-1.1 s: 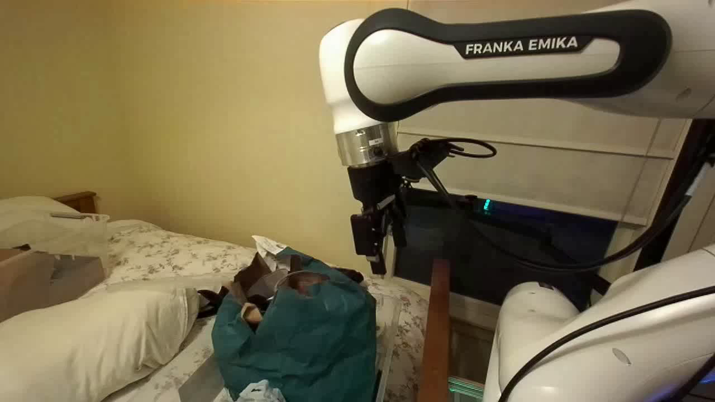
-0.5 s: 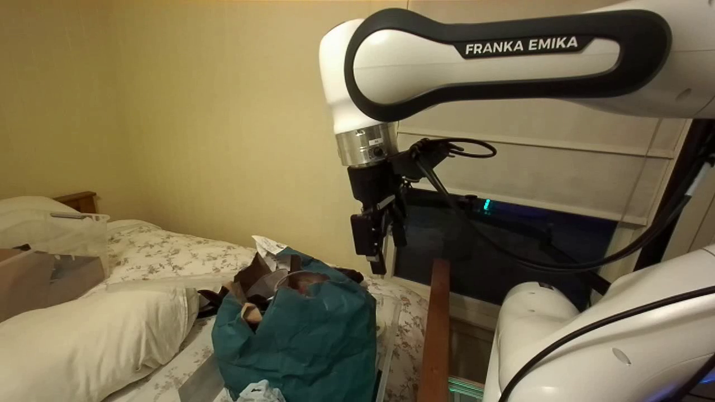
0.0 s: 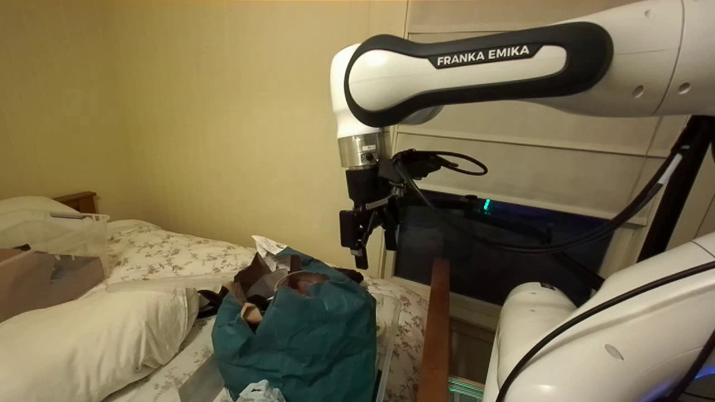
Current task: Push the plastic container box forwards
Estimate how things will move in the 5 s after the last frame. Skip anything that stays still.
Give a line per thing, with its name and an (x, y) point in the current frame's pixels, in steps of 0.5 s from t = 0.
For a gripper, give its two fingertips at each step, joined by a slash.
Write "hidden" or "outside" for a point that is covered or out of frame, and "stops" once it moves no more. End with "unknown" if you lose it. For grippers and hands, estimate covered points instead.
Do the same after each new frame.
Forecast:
clear plastic container box: (297, 372) (297, 372) (297, 372) (297, 372) (297, 372) (297, 372) (296, 372) (294, 372) (287, 373) (273, 375) (230, 380)
teal paper bag: (295, 334) (295, 334) (295, 334) (295, 334) (295, 334) (295, 334) (294, 334) (292, 334) (285, 335) (271, 337) (228, 342)
gripper: (391, 249)/(364, 266) (387, 258)/(355, 266) (406, 266)/(371, 269) (403, 269)/(369, 274) (400, 283)/(365, 289) (403, 293)/(376, 298) (407, 319)/(393, 323) (396, 327)/(389, 329) (394, 325)/(387, 326) (384, 336)/(377, 337) (349, 349)/(341, 351)

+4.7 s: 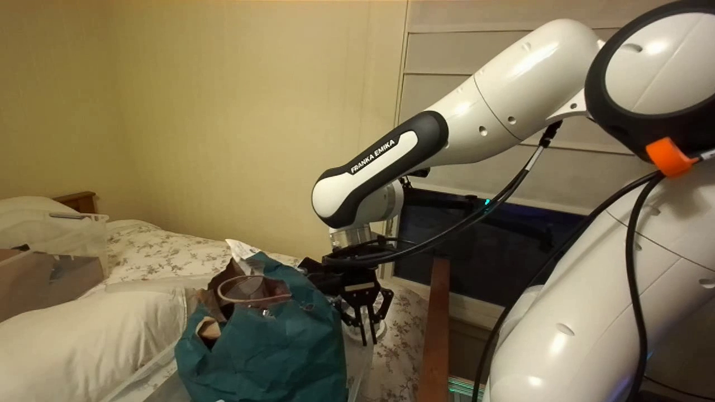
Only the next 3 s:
clear plastic container box: (265, 376) (212, 382) (182, 382) (152, 382) (142, 381) (149, 379) (156, 377)
teal paper bag: (263, 338) (210, 344) (178, 344) (146, 345) (136, 344) (144, 343) (151, 341)
gripper: (375, 341)/(368, 342) (332, 352)/(325, 353) (286, 348)/(278, 349) (261, 333)/(254, 334) (260, 314)/(254, 315) (267, 309)/(262, 310) (302, 297)/(281, 306)

